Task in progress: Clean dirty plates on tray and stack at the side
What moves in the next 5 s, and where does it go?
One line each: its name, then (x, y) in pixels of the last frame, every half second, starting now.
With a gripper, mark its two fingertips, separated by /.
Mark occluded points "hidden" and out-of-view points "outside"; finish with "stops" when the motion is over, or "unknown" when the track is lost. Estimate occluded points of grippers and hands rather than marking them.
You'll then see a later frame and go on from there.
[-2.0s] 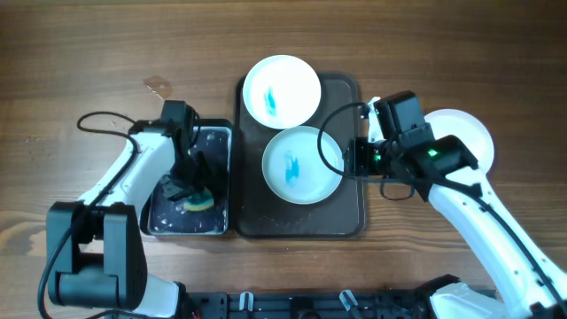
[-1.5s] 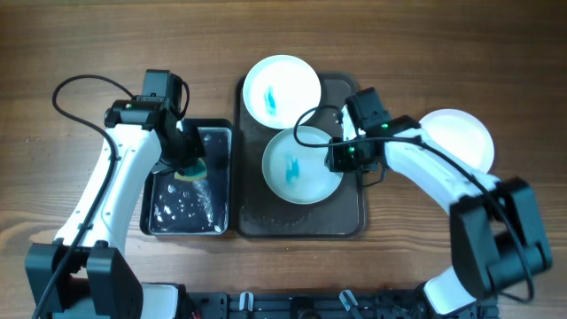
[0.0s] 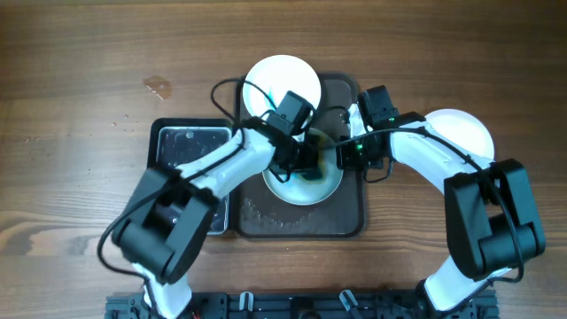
green and yellow sponge: (313, 165) (280, 168) (324, 166) (306, 168) (285, 169) (292, 167) (312, 169) (291, 173) (252, 165) (207, 177) (188, 186)
robot's left gripper: (313, 165)/(313, 165) (275, 168)/(275, 168) (326, 169)/(326, 169) (335, 169)/(335, 169) (299, 179)/(299, 179) (283, 163)/(283, 162) (322, 172)/(322, 172) (282, 177)/(282, 177) (263, 160)/(264, 160) (187, 172)/(187, 172) (173, 166)/(198, 152)

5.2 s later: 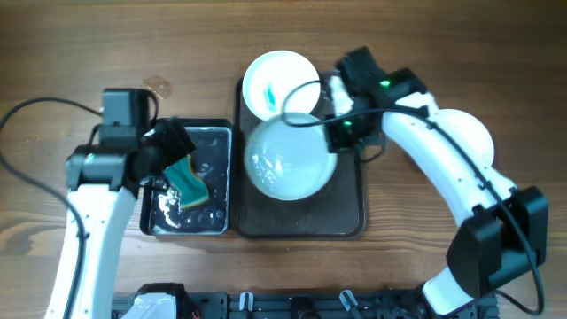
pale blue plate: (291, 157) (201, 166) (202, 135) (204, 116) (206, 112) (203, 114) (205, 109) (206, 111) (237, 110) (351, 98) (440, 125)
robot's left gripper: (155, 157)/(187, 136) (113, 167)/(145, 131) (116, 166)/(147, 130) stops
robot's right gripper: (330, 145)/(330, 145) (240, 145)/(240, 145) (249, 105)/(249, 105) (239, 106)/(239, 106) (239, 104)/(239, 104) (228, 109)/(228, 109) (227, 102)/(228, 102) (225, 102)/(225, 102) (263, 103)/(263, 102) (409, 85)/(409, 85) (488, 159)/(488, 159)

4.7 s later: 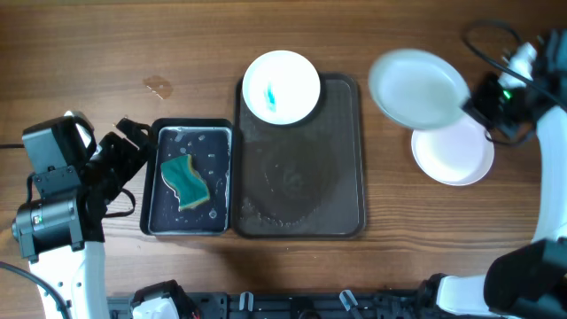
pale blue plate: (419, 90) (454, 148) stops
white plate: (281, 87) (281, 87) (281, 87) (281, 87) (304, 87) (308, 120) (306, 152) stops
robot's left gripper: (119, 166)/(149, 130) (119, 166)/(149, 130) (119, 166)/(149, 130) (119, 166)/(150, 130) (119, 166)/(149, 130) (119, 166)/(149, 130) (141, 171)/(172, 138) (182, 190)/(194, 182) (193, 192)/(194, 192) (174, 178)/(190, 170) (172, 188)/(193, 176)
robot's right gripper: (466, 111)/(466, 111) (485, 153)/(494, 167) (359, 89)/(378, 89) (306, 87)/(328, 84) (340, 90)/(340, 90) (340, 161)/(340, 161) (337, 163)/(351, 166) (342, 153)/(357, 152) (341, 154)/(357, 152) (341, 153)/(357, 152) (355, 138)/(371, 138)

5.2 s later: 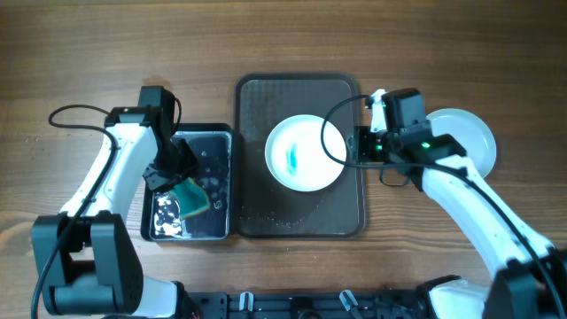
green and yellow sponge: (187, 192) (188, 186) (196, 160) (244, 158) (295, 177) (279, 171) (307, 167) (308, 168) (303, 162) (303, 164) (292, 166)
white plate: (306, 152) (306, 152) (305, 157) (301, 166) (296, 169) (296, 165) (301, 158) stops
robot's left gripper: (176, 186)/(190, 178) (187, 196)/(187, 196) (182, 159)/(182, 159) (246, 132)/(246, 132) (299, 175)/(299, 175) (264, 168)/(264, 168) (313, 166)/(317, 165) (303, 165)/(321, 163) (305, 160)/(305, 160) (319, 159)/(319, 159) (281, 162)/(281, 162)
robot's right gripper: (348, 140)/(364, 140) (339, 137)/(355, 136) (341, 149)/(341, 149) (335, 169)/(335, 169) stops

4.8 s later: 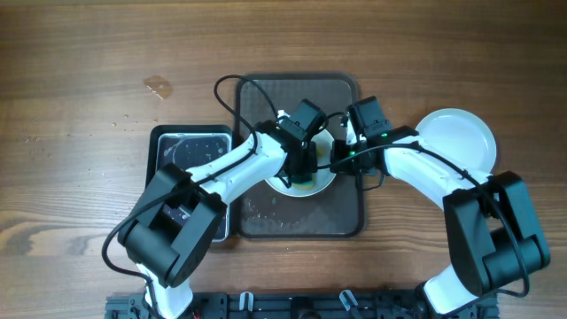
green and yellow sponge: (306, 169) (272, 162) (228, 153) (214, 167) (201, 180) (198, 183) (198, 183) hidden (198, 183) stops
white plate: (299, 159) (296, 160) (295, 164) (267, 163) (239, 162) (209, 145) (200, 107) (201, 102) (201, 109) (202, 107) (248, 112)
robot's left gripper: (300, 165)/(300, 165) (262, 155)/(262, 155) (217, 149)/(217, 149) (189, 183)/(207, 173) (120, 163)/(159, 129) (103, 172)/(140, 134) stops
robot's right gripper: (336, 164)/(336, 164) (333, 166)/(333, 166) (334, 166)/(334, 166) (340, 171)/(340, 171) (290, 139)/(290, 139) (245, 116)/(245, 116) (234, 89)/(235, 88) (231, 97)/(231, 97) (225, 105)/(225, 105) (228, 102)/(229, 102) (268, 85)/(268, 85)

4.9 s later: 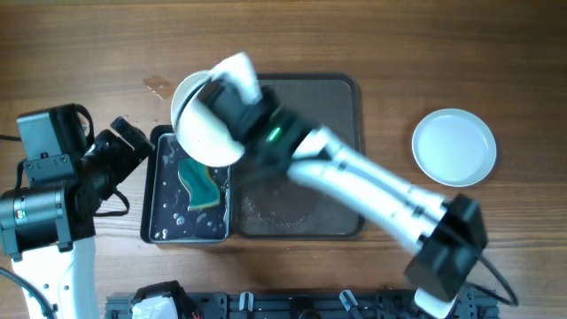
white plate: (209, 119) (402, 86) (452, 132) (455, 145) stops
robot's left gripper: (103, 173)/(140, 134) (103, 172)/(140, 134) (103, 172)/(140, 134) (103, 172)/(140, 134) (103, 172)/(140, 134) (103, 172)/(140, 134) (103, 172)/(140, 134) (103, 172)/(140, 134) (103, 172)/(141, 134) (121, 140)/(165, 125) (139, 166)/(180, 159)
robot's right gripper: (250, 97)/(250, 96) (462, 80)/(463, 81) (489, 160)/(490, 163) (421, 133)/(440, 141) (381, 152)/(421, 150) (423, 158)/(474, 160) (406, 160)/(451, 162) stops

